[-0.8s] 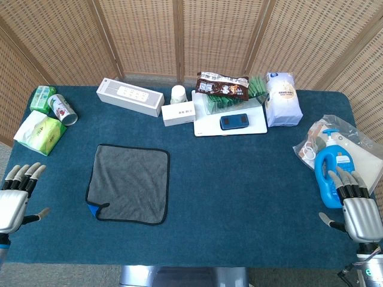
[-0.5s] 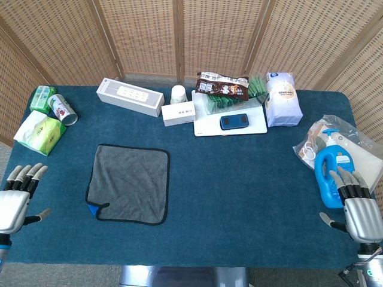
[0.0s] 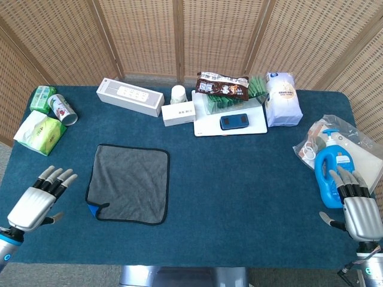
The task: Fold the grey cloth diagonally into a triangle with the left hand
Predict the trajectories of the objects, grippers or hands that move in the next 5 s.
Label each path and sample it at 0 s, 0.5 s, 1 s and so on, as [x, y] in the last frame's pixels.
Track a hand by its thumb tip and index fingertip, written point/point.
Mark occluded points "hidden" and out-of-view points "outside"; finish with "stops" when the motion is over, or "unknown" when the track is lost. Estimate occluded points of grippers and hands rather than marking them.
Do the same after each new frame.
left robot hand: [63, 213]/[77, 175] [70, 222]/[90, 190] [78, 223]/[98, 196] [84, 219]/[99, 199] [88, 216]/[101, 200] [92, 215]/[104, 200] [96, 213]/[106, 201] [99, 208]/[104, 201] [100, 204]/[103, 201] [101, 203]/[102, 199] [101, 199]/[103, 196]

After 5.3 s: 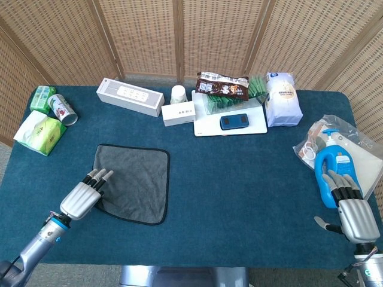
grey cloth with blue underside: [130, 183] [132, 182] [134, 180] [136, 179] [137, 177] [139, 175] [141, 173] stops
left robot hand: [102, 197]/[104, 193] [106, 189]/[109, 185] [114, 179]/[117, 175] [122, 169]/[124, 166] [132, 162]/[135, 159] [145, 158]/[148, 154] [156, 157]/[158, 153] [161, 158]/[164, 154] [163, 157]/[170, 143] [158, 155]/[171, 132] [142, 157]/[157, 128]

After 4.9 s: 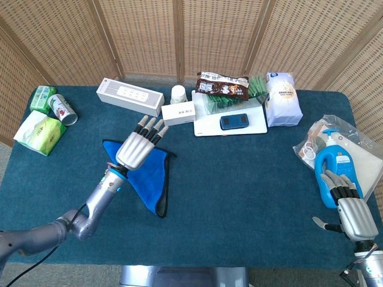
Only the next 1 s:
left robot hand: [151, 154]/[168, 127] [104, 170]/[116, 133] [60, 198]/[56, 156]
right robot hand: [313, 218]/[321, 175] [314, 217]/[321, 174] [320, 212]/[329, 170]

